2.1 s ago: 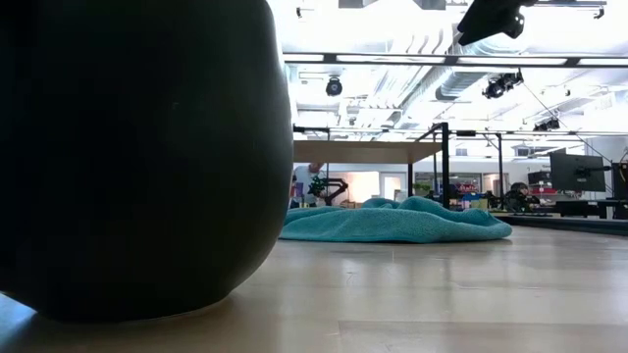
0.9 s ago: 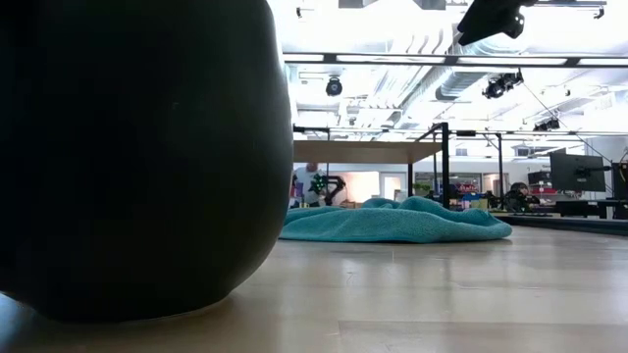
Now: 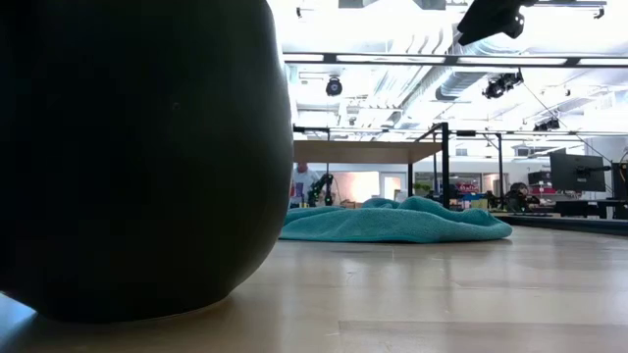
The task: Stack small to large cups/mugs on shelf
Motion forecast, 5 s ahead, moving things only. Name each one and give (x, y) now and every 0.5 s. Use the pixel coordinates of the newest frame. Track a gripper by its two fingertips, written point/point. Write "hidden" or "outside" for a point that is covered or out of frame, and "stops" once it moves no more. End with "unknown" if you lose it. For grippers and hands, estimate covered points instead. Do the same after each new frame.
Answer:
black tapered cup: hidden (264, 44) (286, 35) (304, 32) (319, 36) (327, 44) (327, 70) (325, 86) (321, 90) (318, 92) (318, 98)
robot's left gripper: outside outside outside outside (303, 3)/(303, 3) (310, 9)/(310, 9) (313, 44)/(313, 44) (309, 53)/(309, 53) (307, 57)/(307, 57) (303, 59)/(303, 59) (305, 65)/(305, 65)
robot's right gripper: (458, 33)/(459, 44) (456, 31)/(457, 42) (454, 28)/(455, 40) (454, 28)/(455, 40) (453, 66)/(454, 77) (439, 60)/(439, 73) outside/(425, 3) outside outside outside outside

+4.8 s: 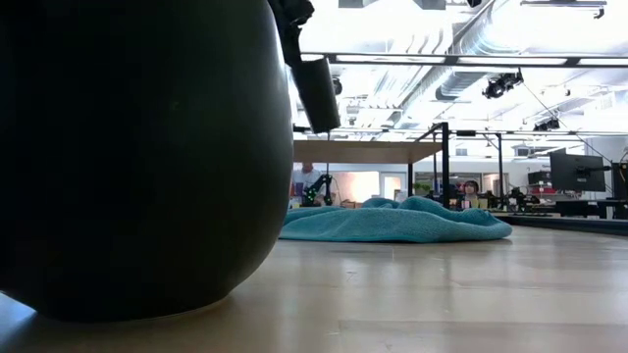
black tapered cup: (317, 95) (320, 104) (317, 108) stops
robot's left gripper: (303, 63)/(303, 63) (307, 73)/(307, 73) (305, 76)/(305, 76) (305, 76)/(305, 76) (306, 75)/(306, 75) (305, 76)/(305, 76) (303, 77)/(303, 77) (305, 76)/(305, 76) (308, 75)/(308, 75) (304, 77)/(304, 77) (301, 78)/(301, 78)

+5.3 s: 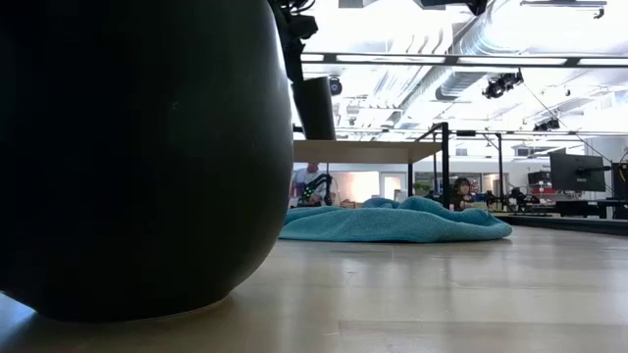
robot's left gripper: (304, 77)/(304, 77) (304, 77)/(306, 76) (307, 75)/(311, 73) (319, 67)/(323, 65) (325, 64)/(326, 65) (324, 74)/(324, 74) (324, 74)/(325, 74) (324, 75)/(324, 75) (323, 81)/(324, 82) (326, 83)/(327, 84) (326, 88)/(326, 88)
robot's right gripper: outside/(422, 4) outside/(422, 5) outside/(423, 5) outside/(425, 9) outside/(428, 14) (428, 1)/(428, 15) stops

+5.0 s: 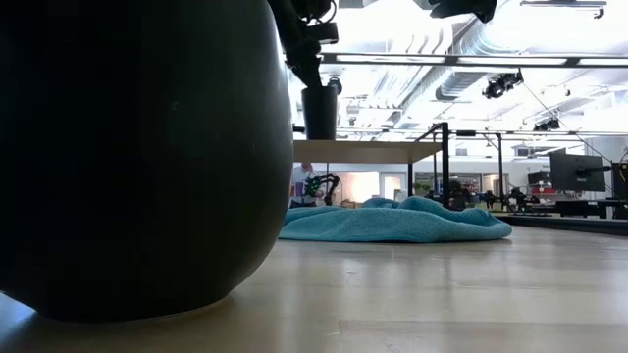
robot's left gripper: (326, 88)/(326, 88) (325, 88)/(325, 88) (324, 77)/(324, 77) (324, 75)/(324, 75) (324, 75)/(324, 75) (324, 75)/(324, 75) (323, 77)/(323, 74) (326, 76)/(327, 73) (327, 75)/(328, 73) (329, 75)/(330, 73) (334, 68)/(335, 66)

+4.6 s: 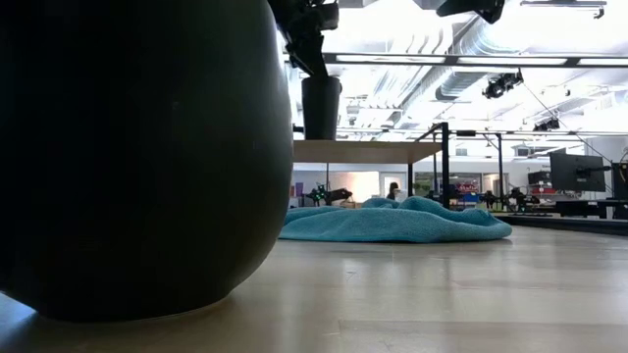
robot's left gripper: (329, 75)/(330, 72) (336, 63)/(337, 61) (315, 6)/(316, 4) outside outside outside outside outside outside (37, 42)/outside (52, 25)/outside
robot's right gripper: outside/(437, 15) (438, 0)/(437, 15) (438, 1)/(437, 16) outside/(431, 9) outside/(431, 8) outside/(421, 15) outside outside outside outside outside

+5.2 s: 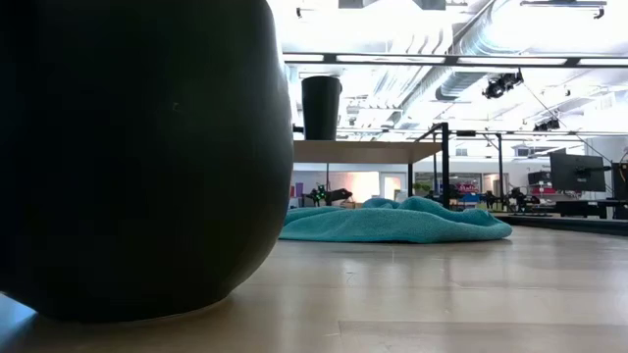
black rounded mug with handle: (123, 137) (221, 137) (308, 139) (341, 144) (341, 144) (341, 144) (344, 142) (348, 138) (351, 135) (431, 114) (471, 78)
robot's left gripper: (83, 38)/(49, 2) (166, 56)/(151, 22) (277, 68)/(278, 43) (299, 105)/(300, 88) (256, 136)/(259, 131) (244, 109)/(246, 104) (208, 133)/(208, 132) (201, 137)/(200, 137) stops
robot's right gripper: outside outside outside outside outside/(447, 26) (401, 43)/(397, 77) (392, 55)/(387, 88) (397, 64)/(394, 98) (399, 99)/(396, 129) (415, 135)/(414, 136) (419, 94)/(418, 94)

